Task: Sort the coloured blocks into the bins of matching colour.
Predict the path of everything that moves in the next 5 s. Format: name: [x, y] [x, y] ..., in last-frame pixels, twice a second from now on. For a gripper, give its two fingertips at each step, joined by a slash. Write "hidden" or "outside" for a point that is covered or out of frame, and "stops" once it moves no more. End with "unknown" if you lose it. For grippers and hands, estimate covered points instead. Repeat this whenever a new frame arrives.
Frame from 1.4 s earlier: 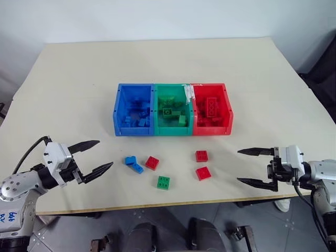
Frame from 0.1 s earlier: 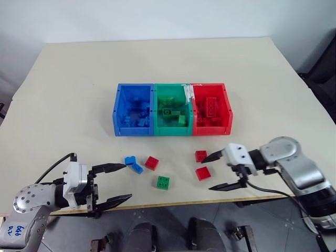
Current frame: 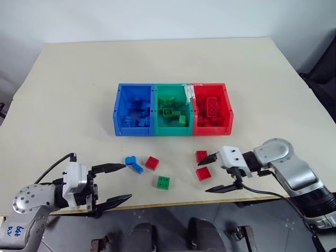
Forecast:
red square block: [203, 173] [206, 153] [209, 134] [213, 123] [212, 122] [210, 122] [208, 122] [206, 121] [207, 121] [211, 121] [214, 122]
red square block: [202, 156] [202, 156] [203, 156] [204, 157] [203, 156] [202, 155] [209, 127] [213, 109] [212, 113] [216, 114] [220, 115]
left gripper: [127, 166]/[132, 195] [124, 157]/[132, 185] [121, 148]/[131, 175] [123, 144]/[133, 170] [122, 148]/[131, 175] [122, 153]/[130, 180] [121, 155]/[130, 182] [122, 153]/[131, 179] [116, 153]/[123, 179] [142, 163]/[143, 189] [165, 172]/[164, 193]
right gripper: [197, 165]/[205, 191] [209, 137]/[208, 160] [220, 108]/[211, 129] [233, 112]/[223, 132] [220, 126]/[214, 143] [208, 140]/[205, 154] [209, 122]/[205, 134] [218, 93]/[208, 111] [235, 129]/[231, 153] [242, 157]/[243, 186] [240, 166]/[244, 197]

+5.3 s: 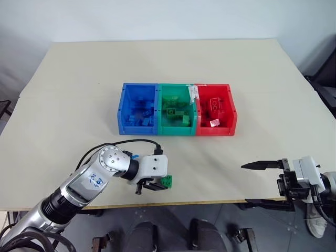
green square block: [166, 181] [176, 127] [179, 105] [174, 120] [175, 120] stops
red square block: hidden hidden [155, 161] [152, 161] [153, 161] [153, 161] [153, 161] [169, 146] [194, 121] [210, 118] [208, 117]
left gripper: [167, 175]/[168, 188] [175, 122]/[181, 132] [166, 98]/[176, 112] [122, 122]/[133, 143] [99, 143]/[108, 164] [128, 149]/[131, 167] [156, 155]/[154, 171] [176, 140]/[177, 153] [201, 113]/[206, 126] [204, 97]/[215, 115] [148, 120]/[159, 141]
right gripper: [240, 167]/[245, 200] [249, 138]/[240, 162] [247, 123]/[232, 144] [227, 134]/[222, 159] [219, 146]/[219, 173] [226, 151]/[225, 178] [233, 156]/[231, 184] [241, 151]/[233, 176] [251, 142]/[236, 164] [252, 137]/[235, 157] [231, 140]/[223, 164]

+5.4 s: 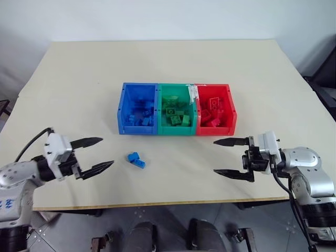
small blue block: [139, 163] [139, 163] [139, 163] [149, 156] [150, 139] [146, 126] [142, 113] stops
small blue block: [133, 157] [133, 157] [133, 157] [132, 159] [132, 159] [131, 159] [131, 159] [130, 159] [130, 159] [131, 150] [134, 128]
left gripper: [103, 139]/[114, 161] [133, 151]/[131, 178] [143, 156]/[139, 170] [153, 153]/[149, 160] [129, 143]/[133, 153] [96, 139]/[106, 153] [63, 135]/[79, 153] [109, 144]/[119, 166] [126, 149]/[132, 163] [132, 144]/[138, 154] [129, 117]/[141, 132]
right gripper: [213, 142]/[213, 170] [221, 147]/[222, 175] [225, 153]/[223, 182] [225, 150]/[222, 177] [222, 143]/[218, 170] [217, 140]/[214, 167] [213, 137]/[210, 164] [215, 144]/[215, 172] [220, 149]/[218, 177] [222, 144]/[216, 171] [225, 131]/[214, 157]

